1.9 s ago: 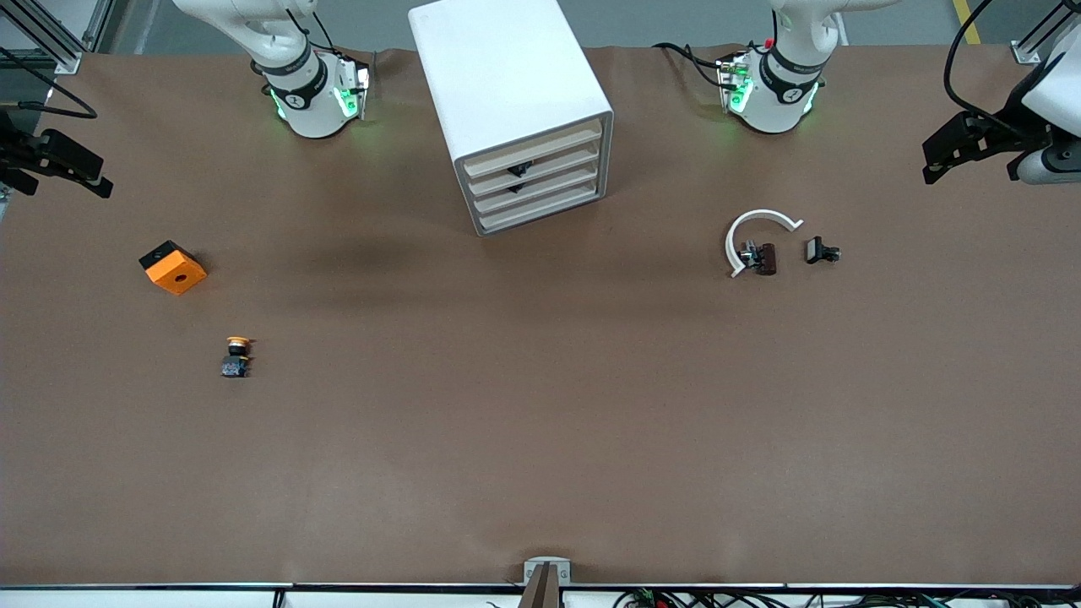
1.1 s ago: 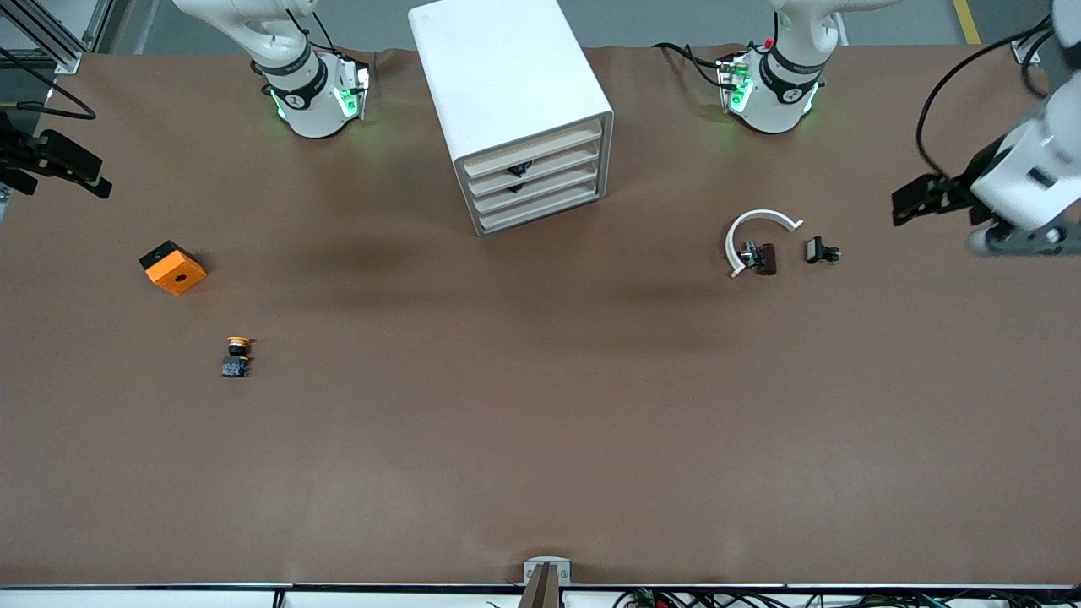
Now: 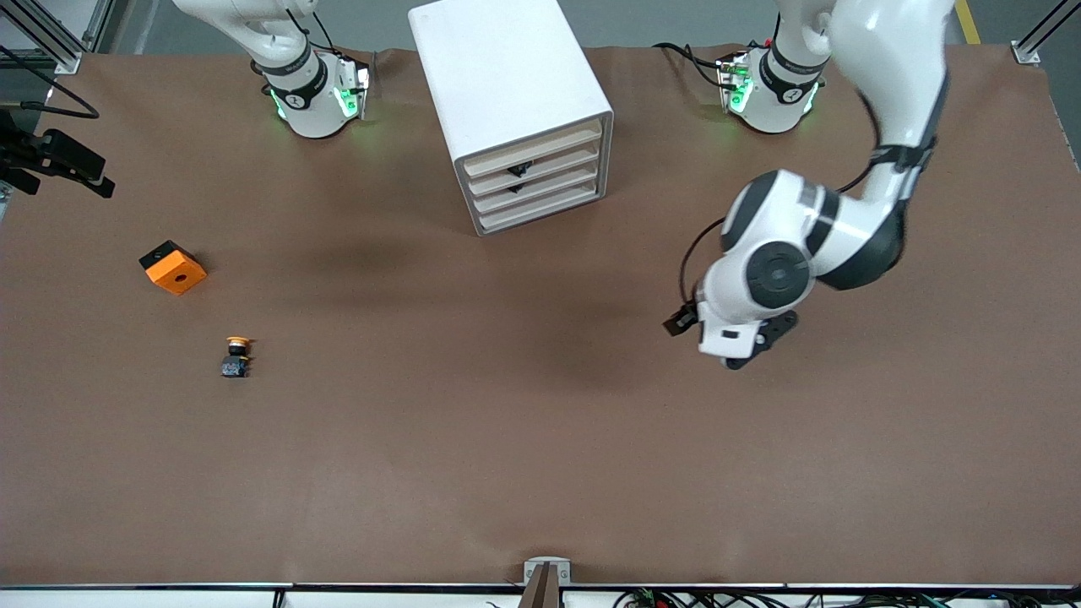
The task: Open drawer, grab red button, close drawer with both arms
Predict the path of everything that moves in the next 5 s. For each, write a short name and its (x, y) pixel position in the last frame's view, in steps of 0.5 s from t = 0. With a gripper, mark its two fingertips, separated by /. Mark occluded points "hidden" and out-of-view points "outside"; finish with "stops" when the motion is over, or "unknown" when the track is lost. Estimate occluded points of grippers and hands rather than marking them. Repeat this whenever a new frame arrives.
red push button: (524, 167) (524, 167) (524, 167) (524, 167) (524, 167) (524, 167) (525, 170) (532, 189) (541, 208) (545, 232) (546, 236)
white drawer: (515, 110) (515, 110) (515, 110) (515, 110) (515, 110) (515, 110) (516, 113) (525, 142) (533, 169) (539, 189) (540, 193)
robot's left gripper: (673, 321)/(712, 289) (617, 326)/(623, 279) (562, 275)/(559, 232) (543, 223)/(533, 187) (546, 188)/(542, 173) (544, 171)/(541, 157) (542, 162)/(541, 158) (550, 182)/(549, 179) (557, 216)/(556, 213) (563, 252)/(559, 242) (582, 304)/(569, 265)
robot's right gripper: (40, 189)/(109, 192) (35, 191)/(105, 194) (65, 222)/(130, 225) (85, 245)/(147, 248) (83, 246)/(145, 250) (82, 246)/(145, 250) (86, 247)/(147, 251) (162, 242)/(218, 258) (274, 225)/(327, 247) (380, 214)/(429, 242) (441, 212)/(486, 241)

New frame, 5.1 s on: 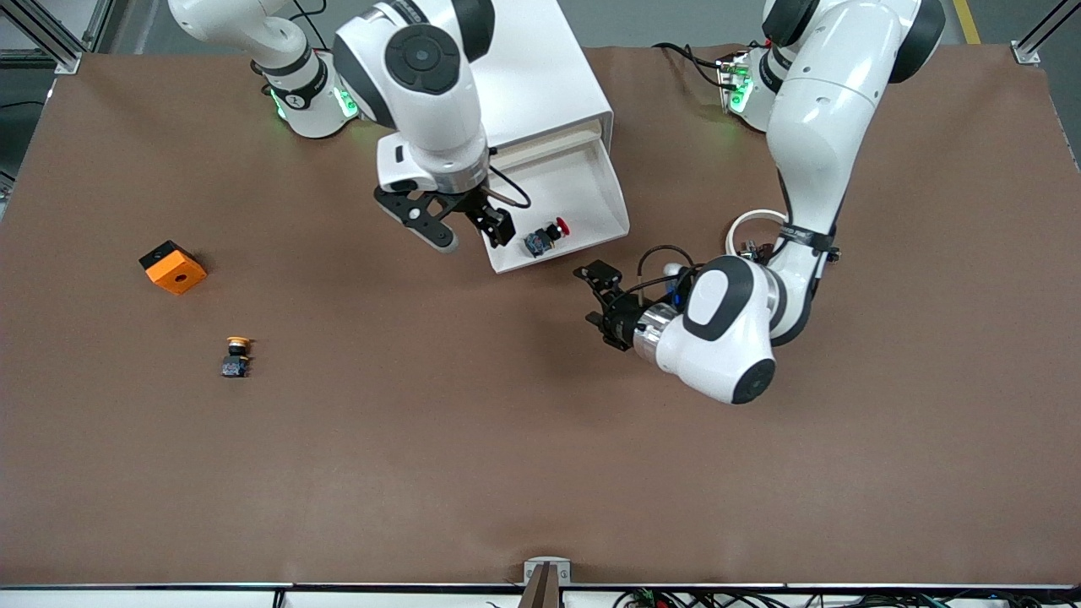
red push button: (546, 236) (546, 236) (546, 236) (546, 236) (547, 237) (548, 238) (551, 238) (553, 239) (520, 247) (441, 269) (334, 325)
white drawer: (540, 193) (540, 193) (540, 193) (540, 193) (540, 193) (540, 193) (540, 193) (541, 193) (542, 194) (542, 192) (534, 169)
robot's left gripper: (588, 314)/(578, 273) (668, 354)/(663, 302) (723, 371)/(737, 318) (787, 379)/(823, 337) (792, 370)/(841, 345) (766, 354)/(817, 338) (702, 331)/(751, 323) (677, 310)/(726, 306) (634, 284)/(681, 281) (599, 268)/(643, 259) (567, 241)/(609, 228)
robot's right gripper: (452, 211)/(495, 242) (486, 212)/(522, 247) (505, 219)/(535, 256) (512, 231)/(539, 268) (517, 234)/(545, 271) (519, 232)/(546, 269) (528, 235)/(547, 261) (533, 239)/(545, 254) (523, 241)/(538, 256) (421, 280)/(442, 291) (312, 348)/(335, 351)

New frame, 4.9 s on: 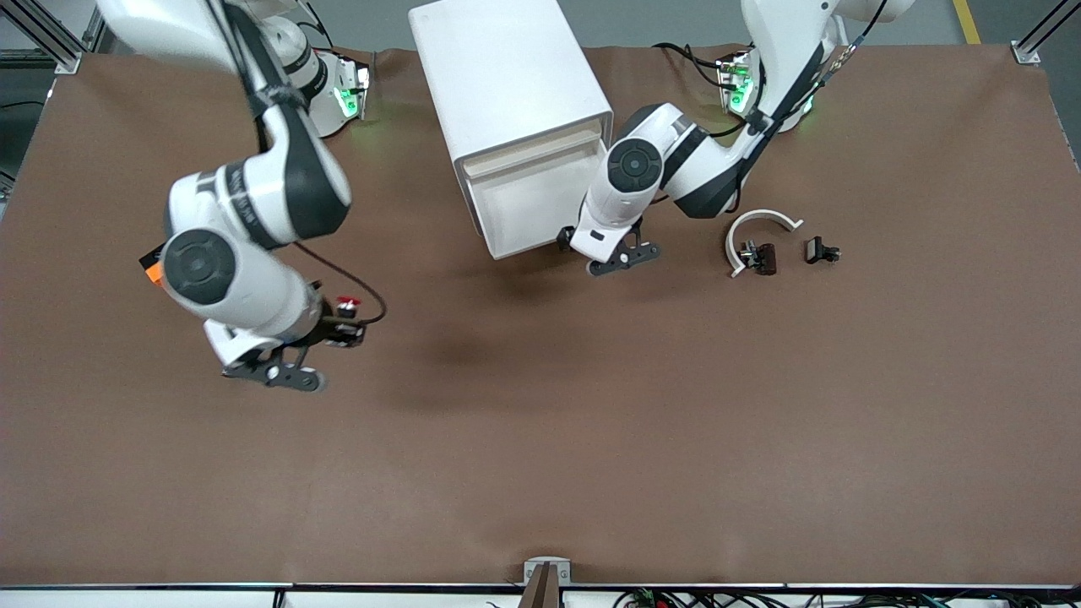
red push button: (345, 317) (293, 353) (290, 358) (283, 355) (279, 353) (272, 357) stops
white drawer: (537, 179) (523, 133) (515, 110) stops
robot's left gripper: (572, 247)/(614, 234) (545, 209)/(586, 197) (533, 192)/(573, 179) (547, 233)/(588, 215) (611, 289)/(655, 270) (714, 327)/(765, 309) (783, 300)/(845, 285) (830, 254)/(901, 245) (899, 195)/(975, 195) (913, 172)/(990, 171) (911, 174)/(988, 172)
robot's right gripper: (333, 332)/(357, 337) (278, 372)/(300, 373) (281, 374)/(302, 374) (271, 369)/(290, 370) (267, 365)/(286, 367) (264, 370)/(282, 371) (256, 370)/(275, 371) (246, 369)/(285, 370) (232, 370)/(276, 370) (185, 354)/(234, 351) (121, 336)/(179, 331)

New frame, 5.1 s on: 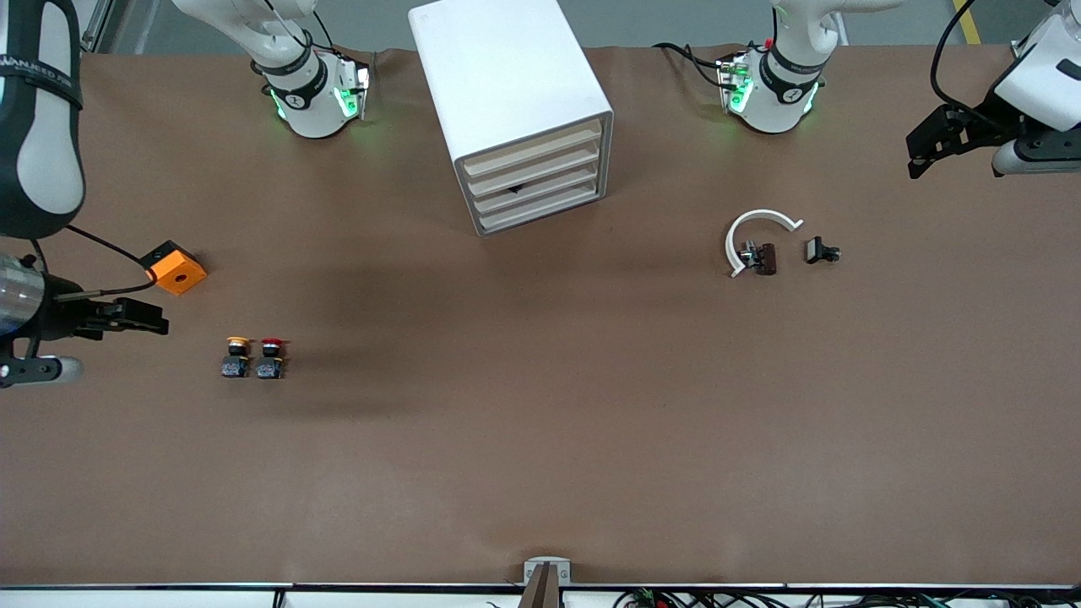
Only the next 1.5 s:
robot's right gripper: (104, 333)/(164, 328) (64, 299)/(128, 294) (22, 225)/(93, 219) (50, 208)/(119, 202)

